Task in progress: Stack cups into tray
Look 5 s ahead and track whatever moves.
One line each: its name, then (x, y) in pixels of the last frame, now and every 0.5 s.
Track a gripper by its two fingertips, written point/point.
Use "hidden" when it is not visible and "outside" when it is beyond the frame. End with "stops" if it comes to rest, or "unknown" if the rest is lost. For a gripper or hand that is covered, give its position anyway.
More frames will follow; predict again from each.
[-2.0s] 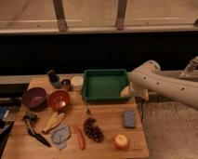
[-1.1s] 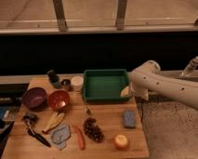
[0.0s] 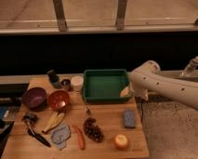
robot's right gripper: (122, 96)/(143, 98) (117, 93)/(138, 92) (104, 86)/(124, 83) (85, 85)/(104, 79) (86, 85)/(105, 79) (81, 85)/(99, 77) (64, 83)/(80, 72) (52, 84)/(67, 72) (52, 85)/(67, 73) (52, 89)/(66, 77) (51, 90)/(66, 80)

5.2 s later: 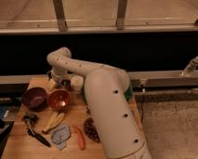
small metal cup: (66, 85) (66, 85) (65, 87) (64, 87) (64, 85) (64, 84) (64, 83) (65, 80) (65, 74) (68, 74) (72, 75)
red bowl: (59, 101) (58, 100) (57, 98) (55, 97) (54, 95) stops
purple bowl: (34, 99) (34, 99) (34, 98) (32, 98) (29, 97) stops
robot's right gripper: (51, 91)/(65, 81) (52, 93)/(66, 84) (54, 94)/(62, 88) (59, 88)/(60, 87) (59, 86)/(60, 85) (59, 85)/(61, 84) (56, 87)/(64, 81) (59, 85)/(62, 83) (60, 79)/(63, 76) (65, 74)/(68, 71) (70, 76)/(73, 73)

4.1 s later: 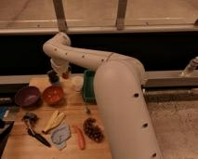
small metal cup: (65, 73) (69, 74) (72, 75) (76, 77) (77, 80) (77, 82) (77, 85) stops
robot's right gripper: (60, 77)/(63, 74) (67, 74)/(71, 72) (70, 76)/(73, 74) (70, 80)/(73, 78) (71, 82)/(74, 80) (68, 84)/(76, 78) (65, 86)/(77, 78) (65, 85)/(77, 77) (65, 82)/(77, 74) (65, 88)/(77, 80) (64, 88)/(77, 80)

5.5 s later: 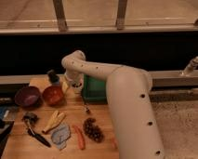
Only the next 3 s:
small metal cup: (77, 86) (76, 88) (76, 87) (77, 80) (84, 75) (99, 74) (109, 78)
white cup: (77, 85) (76, 88) (76, 88) (76, 80) (83, 76) (98, 75) (107, 79)
robot's right gripper: (64, 93)/(76, 86) (68, 92)/(72, 89) (70, 89)/(71, 89) (70, 82)/(71, 82) (75, 77)/(76, 76) (92, 75)/(93, 74) (102, 79)/(103, 78)

